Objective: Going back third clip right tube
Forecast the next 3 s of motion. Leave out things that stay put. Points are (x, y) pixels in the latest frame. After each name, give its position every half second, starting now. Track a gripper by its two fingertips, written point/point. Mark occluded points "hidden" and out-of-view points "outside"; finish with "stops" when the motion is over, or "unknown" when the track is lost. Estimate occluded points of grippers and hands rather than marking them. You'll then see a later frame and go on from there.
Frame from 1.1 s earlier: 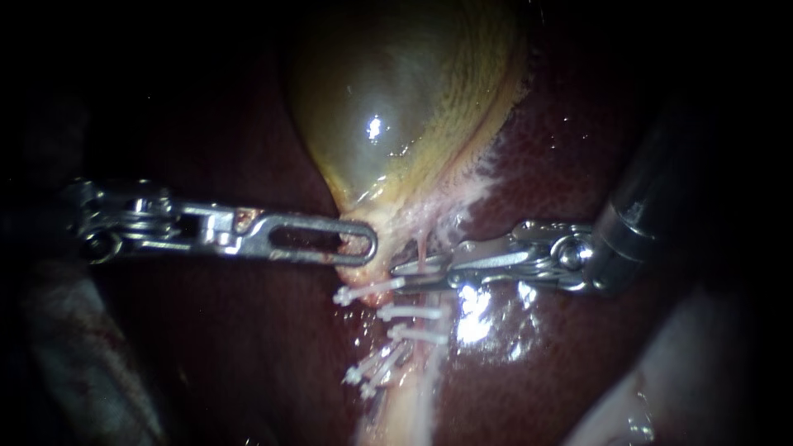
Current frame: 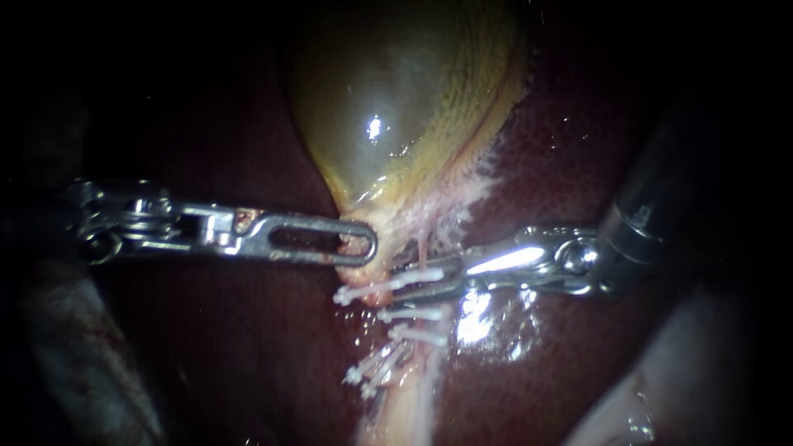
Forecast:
white surgical clip: (419, 278) (418, 276) (416, 276) (417, 276) (420, 275) (427, 272) (439, 270)
long white surgical clip: (368, 291) (368, 291) (368, 291) (368, 291) (371, 290) (384, 290) (405, 296)
left gripper: (377, 242)/(374, 249) (377, 242)/(374, 249) (375, 242)/(373, 249) (376, 242)/(374, 249) (380, 240)/(378, 248) (391, 241)/(389, 248) (409, 248)/(406, 255)
right gripper: (393, 268)/(392, 302) (395, 270)/(387, 313) (426, 256)/(423, 302) (477, 233)/(476, 282) (511, 215)/(511, 269) (511, 214)/(511, 269) (506, 213)/(504, 269)

